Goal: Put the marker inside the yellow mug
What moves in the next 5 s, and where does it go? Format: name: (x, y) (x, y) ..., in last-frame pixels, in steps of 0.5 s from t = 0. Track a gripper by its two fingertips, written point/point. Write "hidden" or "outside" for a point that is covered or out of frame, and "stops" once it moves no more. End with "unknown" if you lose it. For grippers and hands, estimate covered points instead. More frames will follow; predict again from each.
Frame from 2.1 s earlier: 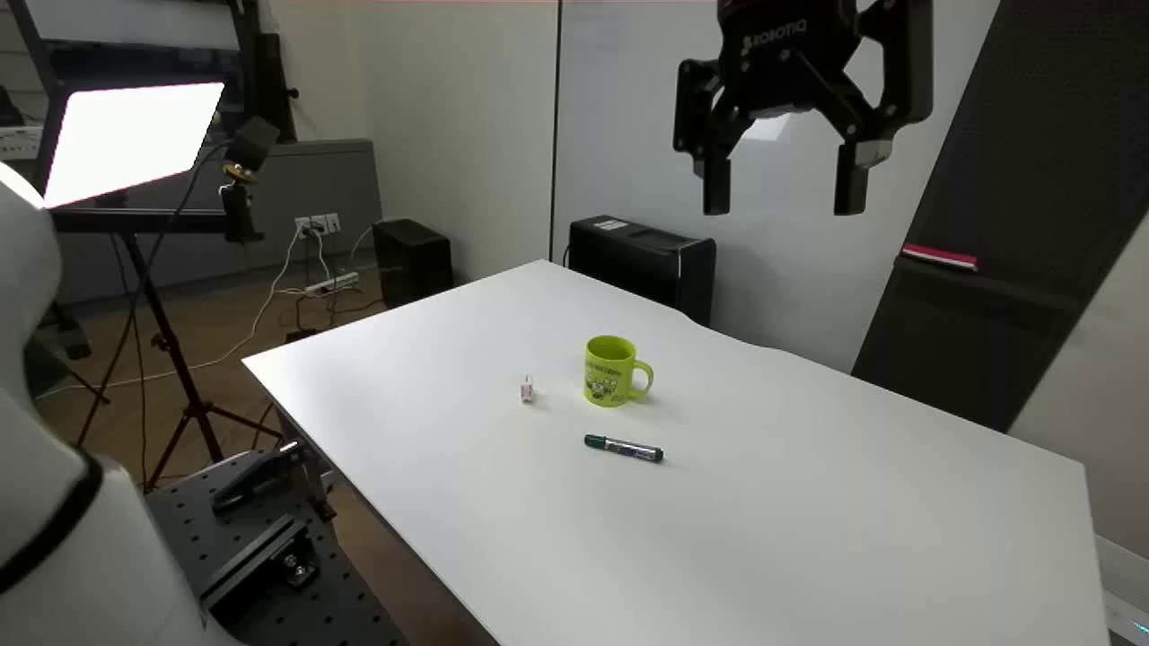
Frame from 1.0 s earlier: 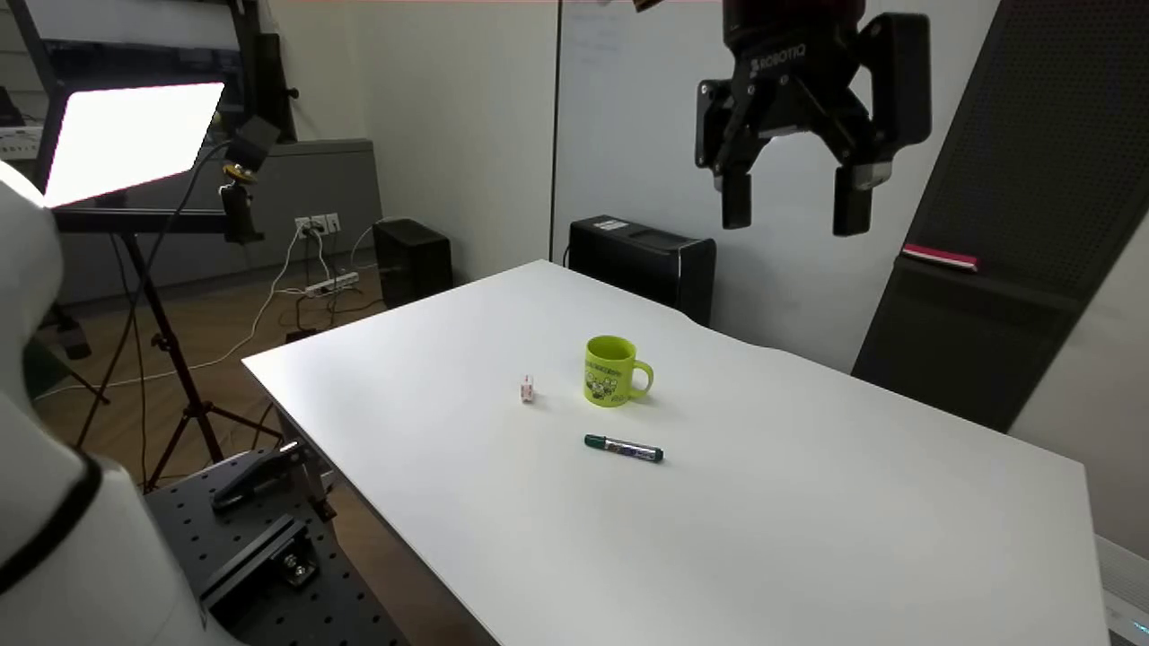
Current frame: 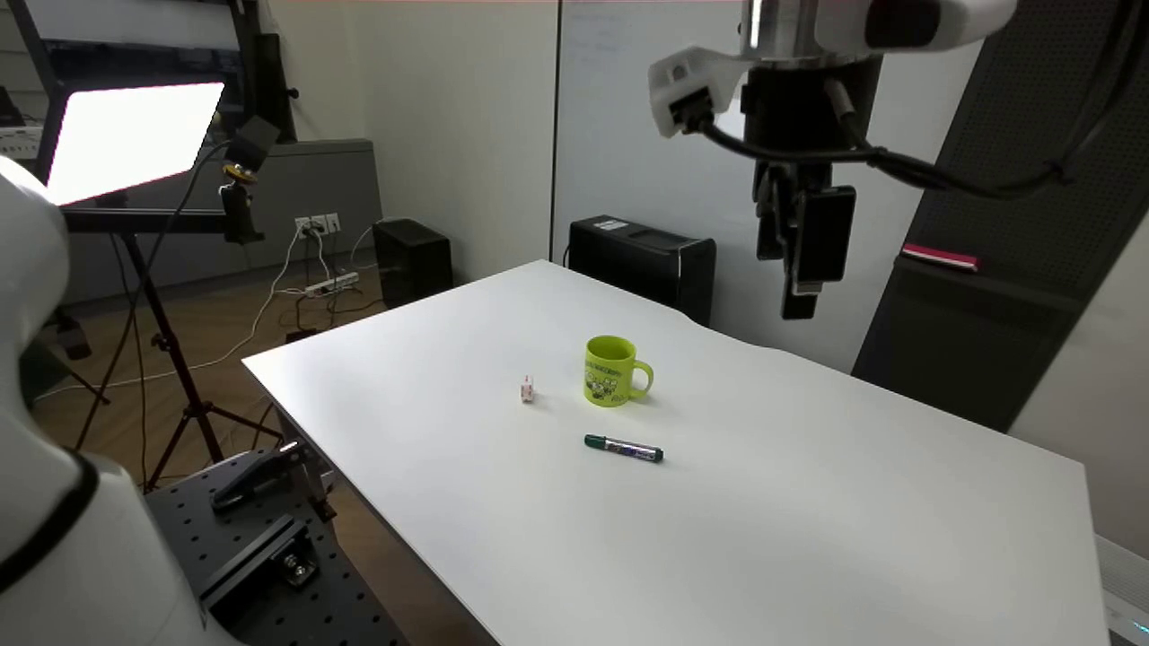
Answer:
gripper: (797, 313)/(772, 259) (756, 362)/(749, 314) (729, 393)/(725, 354) (687, 410)/(682, 378) (657, 419)/(655, 389) (650, 426)/(651, 395) (650, 432)/(652, 399) (650, 431)/(652, 399) (647, 440)/(650, 407) (652, 450)/(655, 416) (645, 460)/(650, 425)

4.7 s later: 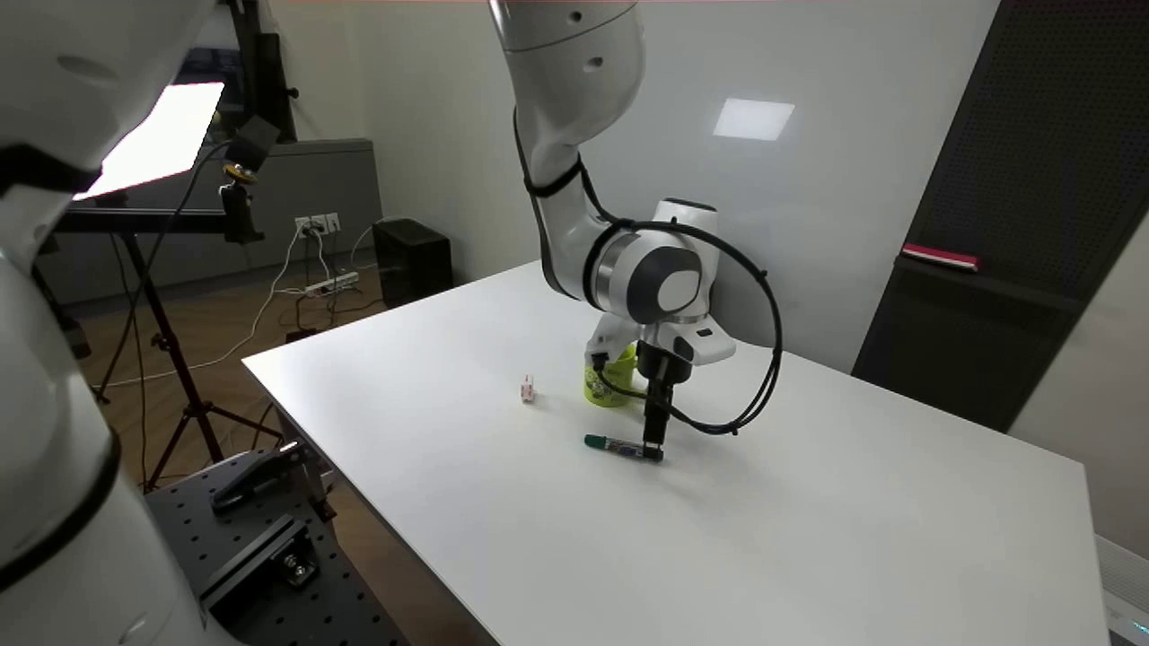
green-capped marker: (623, 447) (624, 443) (625, 437) (628, 429) (634, 411) (642, 389) (646, 372) (649, 358) (649, 350) stops
gripper: (651, 455)/(655, 421) (639, 461)/(644, 428) (641, 451)/(644, 432) (643, 444)/(645, 435) (650, 425)/(650, 416) (659, 401)/(659, 393) (663, 381)/(661, 375) (667, 367)/(665, 361) (666, 352)/(663, 347) (670, 335)/(666, 331) (664, 344)/(661, 340)

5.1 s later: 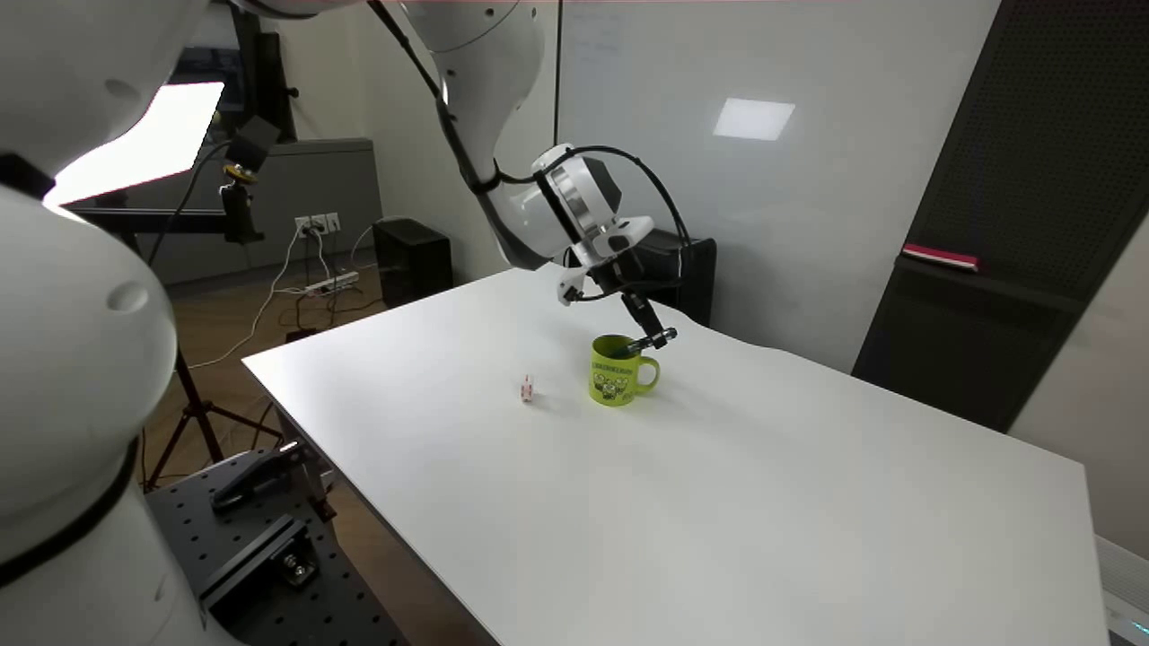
green-capped marker: (644, 343) (640, 343) (633, 342) (630, 336) (630, 334) (616, 361) stops
gripper: (662, 346)/(659, 342) (658, 348)/(654, 343) (647, 344)/(644, 340) (646, 334)/(643, 330) (648, 332)/(644, 327) (651, 336)/(642, 325) (647, 348)/(639, 334) (651, 344)/(643, 329) (647, 318)/(639, 302) (637, 303)/(622, 287) (626, 309)/(603, 291)

